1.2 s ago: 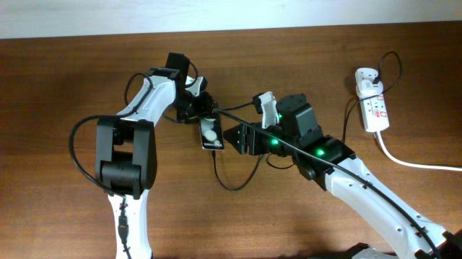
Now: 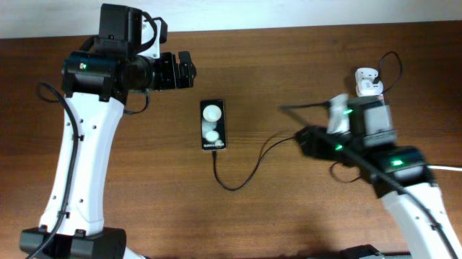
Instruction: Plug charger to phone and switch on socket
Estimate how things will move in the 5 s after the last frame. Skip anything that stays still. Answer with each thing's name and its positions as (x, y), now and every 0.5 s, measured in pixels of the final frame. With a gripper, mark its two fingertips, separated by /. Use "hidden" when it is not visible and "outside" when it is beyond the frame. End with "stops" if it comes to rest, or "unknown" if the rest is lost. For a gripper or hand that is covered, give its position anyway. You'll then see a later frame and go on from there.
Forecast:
robot's right gripper: (293, 138)/(313, 140) (407, 84)/(409, 86) (403, 92)/(403, 92) (387, 92)/(387, 92) (382, 96)/(382, 96) (381, 96)/(381, 96) (378, 95)/(378, 95) (376, 98)/(376, 98) (410, 94)/(410, 94) (347, 82)/(351, 83) (329, 148)/(369, 148)

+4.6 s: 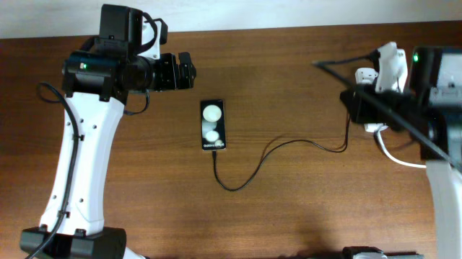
robot's left gripper: (156, 78)/(194, 73) (156, 78)/(194, 73) (156, 78)/(194, 73) (156, 78)/(194, 73) (156, 78)/(194, 73) (156, 78)/(194, 73) (134, 85)/(175, 84) (111, 139)/(150, 134) (118, 162)/(156, 159) stops
robot's right gripper: (341, 97)/(349, 97) (328, 147)/(368, 147) (321, 131)/(360, 123) (318, 152)/(357, 143) (317, 158)/(353, 152) stops

